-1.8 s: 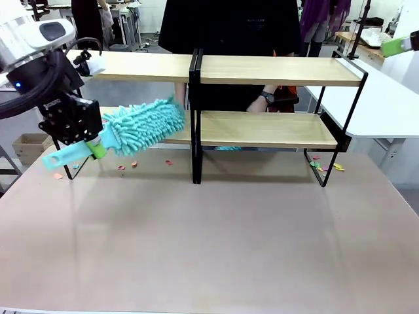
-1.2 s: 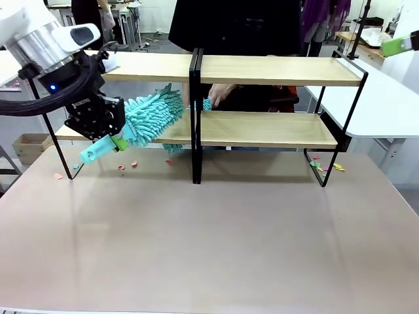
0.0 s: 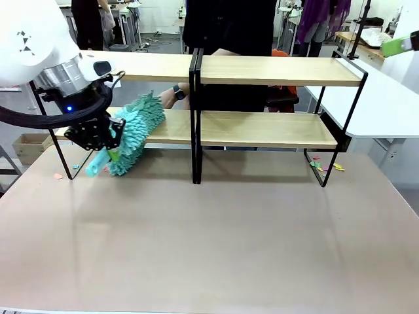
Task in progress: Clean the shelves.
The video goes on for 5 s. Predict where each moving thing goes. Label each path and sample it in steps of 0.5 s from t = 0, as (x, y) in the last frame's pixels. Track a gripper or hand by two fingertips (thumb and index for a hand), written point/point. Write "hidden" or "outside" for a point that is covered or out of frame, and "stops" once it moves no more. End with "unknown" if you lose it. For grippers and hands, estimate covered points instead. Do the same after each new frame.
turquoise microfiber duster: (129, 132) (87, 126) (46, 112) (31, 109) (51, 123) (58, 135) (55, 142) stops
turquoise microfiber duster: (136, 144) (108, 143) (112, 141) (128, 137) (157, 130) hidden hidden (162, 126) hidden (155, 108) (201, 121)
two-tier wooden shelf with black frame: (116, 107) (116, 107) (108, 108) (102, 109) stops
small colored paper scraps: (88, 170) (70, 171) (72, 162) (78, 156) (89, 156) hidden hidden hidden hidden hidden hidden
left gripper: (116, 160)/(111, 157) (76, 156)/(70, 154) (30, 143)/(26, 139) (3, 134)/(0, 130) outside outside outside outside outside outside outside
hand on the right: (156, 107)/(155, 113) (135, 109)/(132, 115) (140, 109)/(137, 115) (157, 107)/(155, 114) (183, 102)/(183, 110) (169, 104)/(169, 111) (143, 108)/(140, 114) (172, 104)/(171, 112) (159, 107)/(156, 114) (167, 102)/(164, 109) (222, 106)/(223, 114)

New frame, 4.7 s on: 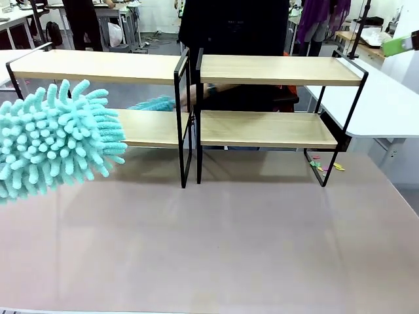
turquoise microfiber duster: (54, 141) (54, 141) (61, 189) (74, 256) (88, 242) (101, 228) (101, 237) (101, 253) stops
turquoise microfiber duster: (155, 108) (227, 128) (269, 140) (271, 141) (268, 141) (265, 141) (259, 141) (265, 141) (261, 141) (266, 141) (268, 141)
left gripper: outside outside outside outside outside (10, 244)/(14, 238) (19, 235)/(21, 229) (0, 217)/(9, 212) outside outside (24, 205)/(28, 222)
right gripper: (382, 50)/(390, 54) (382, 50)/(390, 54) (351, 71)/(356, 81) (315, 114)/(314, 132) (341, 138)/(336, 161) (366, 162)/(358, 189) stops
hand on the left: (196, 114)/(194, 122) outside outside (178, 127)/(174, 136) (181, 127)/(177, 136) (183, 127)/(180, 136) (196, 126)/(194, 136) stops
hand on the right: (183, 97)/(181, 105) (239, 114)/(241, 122) (264, 126)/(268, 134) (263, 126)/(267, 134) (262, 126)/(266, 134) (262, 126)/(264, 134) (261, 125)/(263, 133) (267, 125)/(269, 133) (265, 125)/(266, 132) (269, 124)/(271, 132) (270, 122)/(272, 130)

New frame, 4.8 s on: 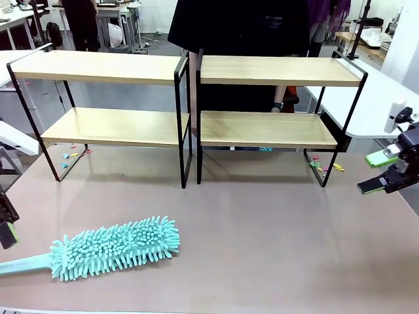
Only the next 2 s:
left gripper: (14, 240)/(9, 247) (38, 153)/(56, 186) (54, 129)/(68, 167) stops

